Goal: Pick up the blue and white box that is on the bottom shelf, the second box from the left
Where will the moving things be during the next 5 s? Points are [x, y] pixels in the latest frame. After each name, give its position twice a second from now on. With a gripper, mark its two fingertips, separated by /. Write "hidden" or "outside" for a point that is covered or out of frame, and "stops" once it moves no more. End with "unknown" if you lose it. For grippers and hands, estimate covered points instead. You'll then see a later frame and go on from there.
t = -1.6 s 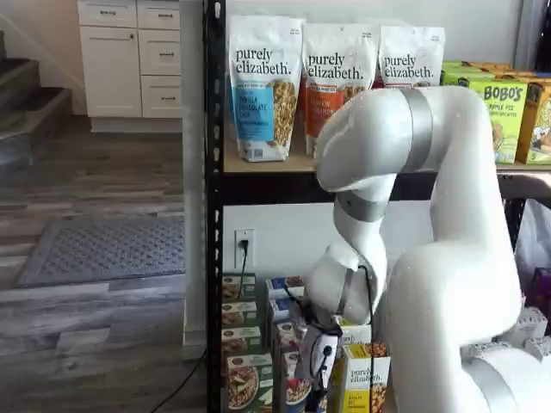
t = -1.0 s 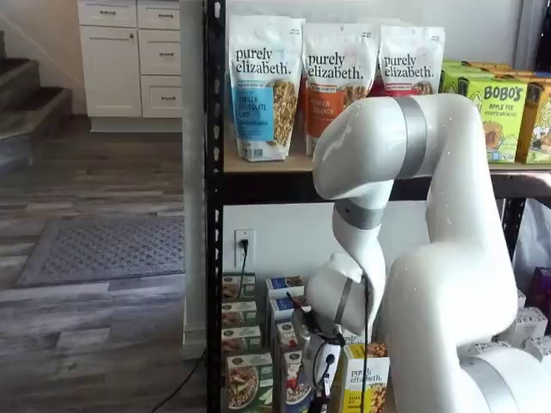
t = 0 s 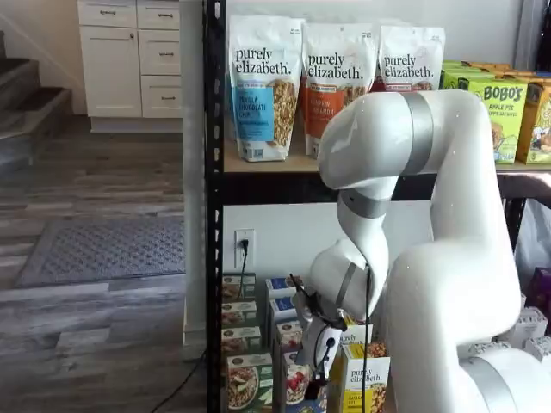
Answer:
white gripper with black fingers: [310, 398]/[307, 390] [307, 390]/[304, 382] [304, 382]/[302, 373] [304, 376]/[301, 368] [304, 374]/[301, 367] [304, 376]/[301, 368] [305, 379]/[302, 371] [306, 384]/[303, 375] stops

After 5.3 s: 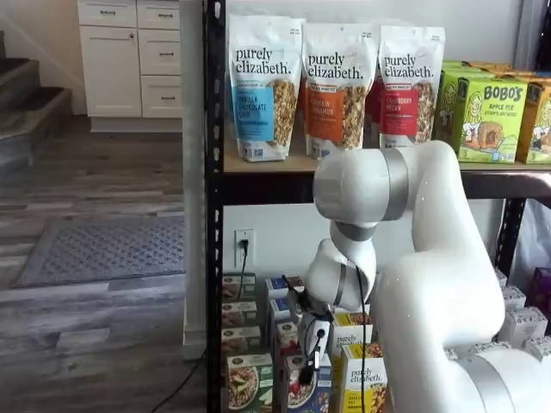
blue and white cereal box: [306, 399] [306, 401] [307, 403] [311, 407] [319, 411] [327, 411] [335, 411] [341, 409] [343, 400] [346, 391] [348, 384]
white gripper with black fingers: [305, 384]/[303, 378] [305, 385]/[303, 379] [305, 387]/[303, 381] [308, 391]/[306, 385] [316, 396]/[314, 390] [324, 402]/[321, 395] [332, 401]/[329, 394] [338, 389]/[335, 382] [341, 377]/[338, 371] [344, 367]/[341, 361] [344, 360]/[342, 354]

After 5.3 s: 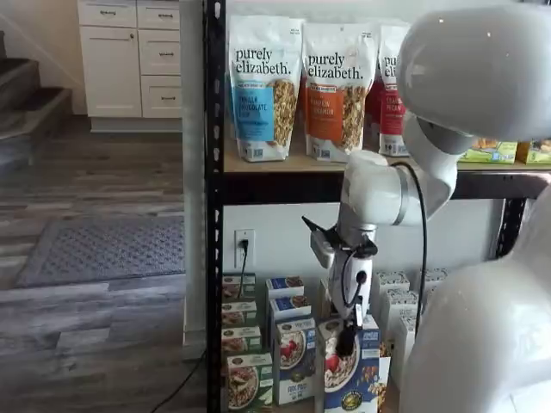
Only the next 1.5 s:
blue and white cereal box: [348, 380] [349, 371] [353, 350] [356, 334]
white gripper with black fingers: [343, 355]/[341, 349] [346, 346]/[343, 340] [351, 324]/[349, 318] [356, 305]/[352, 300]

